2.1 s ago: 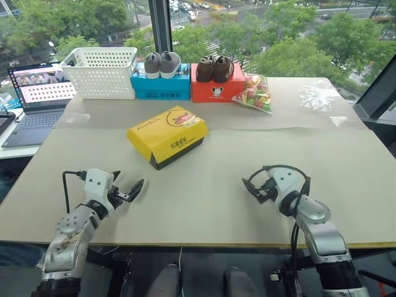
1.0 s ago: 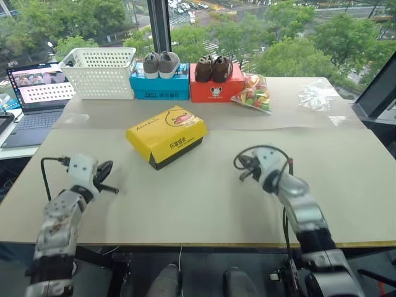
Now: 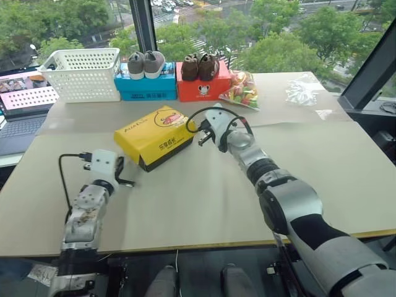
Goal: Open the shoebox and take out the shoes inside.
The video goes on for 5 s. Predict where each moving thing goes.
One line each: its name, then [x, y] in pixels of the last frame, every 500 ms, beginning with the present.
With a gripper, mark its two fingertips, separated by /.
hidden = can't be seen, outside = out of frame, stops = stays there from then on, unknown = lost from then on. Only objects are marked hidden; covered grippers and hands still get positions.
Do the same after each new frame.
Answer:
yellow shoebox: [156, 137] [156, 137] [161, 137] [167, 137] [187, 140] [186, 141] [192, 151] [204, 188] [202, 189] [200, 190] [192, 187]
left gripper: [119, 157]/[123, 158] [133, 176]/[137, 178] [90, 135]/[93, 136] [123, 137]/[126, 138] [153, 158]/[157, 159] [146, 134]/[149, 136] [166, 156]/[169, 160] [165, 188]/[168, 190] [141, 157]/[145, 159] [129, 144]/[134, 152] [119, 123]/[127, 155]
right gripper: [202, 123]/[205, 121] [225, 131]/[228, 128] [240, 152]/[243, 149] [247, 150]/[249, 147] [244, 148]/[247, 145] [223, 146]/[226, 143] [217, 153]/[219, 150] [231, 185]/[233, 182] [234, 189]/[235, 186] [227, 188]/[228, 185] [204, 172]/[204, 169]

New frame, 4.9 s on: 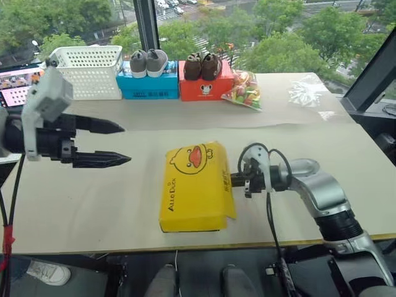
yellow shoebox: [197, 188] [172, 183] [162, 189] [158, 192] [158, 192] [158, 192] [158, 192] [158, 193] [155, 197] [153, 186] [154, 185]
green shoe with white sole: hidden [172, 190] [172, 190] [172, 190] [172, 190] [172, 190] [172, 190] [172, 191] [168, 195] [166, 173] [191, 96]
left gripper: [125, 130]/[132, 159] [95, 96]/[106, 137] [95, 108]/[108, 147] [103, 118]/[115, 153] [102, 120]/[115, 153] [102, 122]/[115, 153] [100, 127]/[114, 157] [98, 129]/[114, 160] [97, 127]/[113, 158] [97, 121]/[113, 150] [104, 120]/[118, 150]
right gripper: [218, 182]/[219, 179] [144, 130]/[146, 127] [146, 136]/[148, 133] [162, 146]/[164, 143] [164, 168]/[166, 165] [167, 189]/[169, 186] [171, 193]/[173, 186] [174, 194]/[177, 182] [167, 192]/[170, 187] [166, 163]/[168, 159] [198, 92]/[200, 88]

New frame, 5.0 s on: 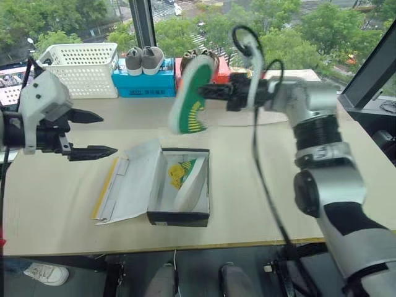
yellow shoebox: [154, 185] [149, 186] [147, 186] [147, 186] [150, 186] [147, 186] [142, 187] [144, 189] [144, 189] [148, 187] [150, 187]
green shoe with white sole: [191, 96] [276, 132] [271, 155] [265, 157] [267, 154] [265, 157] [264, 157] [266, 156] [267, 156] [272, 156] [275, 157]
green shoe with white sole: [189, 183] [184, 184] [183, 183] [183, 183] [185, 182] [182, 183] [147, 175] [175, 149] [249, 153] [270, 156] [273, 158]
left gripper: [104, 120]/[118, 150] [116, 121]/[129, 150] [119, 119]/[131, 148] [122, 115]/[135, 144] [113, 119]/[127, 148] [105, 123]/[121, 152] [105, 119]/[121, 148] [114, 117]/[128, 146] [133, 116]/[144, 144] [136, 117]/[146, 145] [136, 119]/[145, 147]
right gripper: [198, 92]/[200, 88] [273, 130]/[275, 126] [247, 153]/[245, 141] [205, 154]/[194, 123] [197, 192]/[178, 166] [186, 196]/[173, 176] [148, 184]/[145, 169] [171, 148]/[179, 130] [236, 148]/[243, 133] [256, 148]/[263, 135] [260, 151]/[270, 140]

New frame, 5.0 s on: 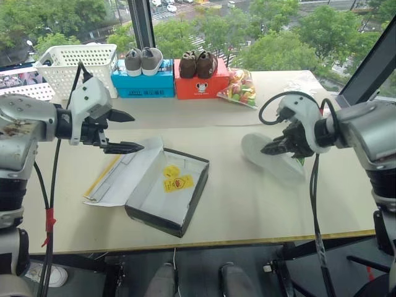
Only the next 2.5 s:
yellow shoebox: [150, 187] [145, 187] [143, 187] [146, 187] [152, 187] [163, 185]
green shoe with white sole: [275, 157] [267, 157] [263, 158] [267, 159] [273, 161] [278, 164]
green shoe with white sole: [273, 158] [271, 167] [249, 179] [253, 181] [258, 184] [262, 189]
left gripper: [136, 119]/[145, 147] [134, 118]/[144, 145] [132, 115]/[142, 144] [110, 110]/[127, 132] [83, 145]/[106, 146] [84, 191]/[114, 188]
right gripper: [260, 151]/[270, 140] [246, 165]/[243, 152] [215, 188]/[225, 172] [226, 149]/[242, 134] [256, 156]/[280, 147] [278, 182]/[306, 183]

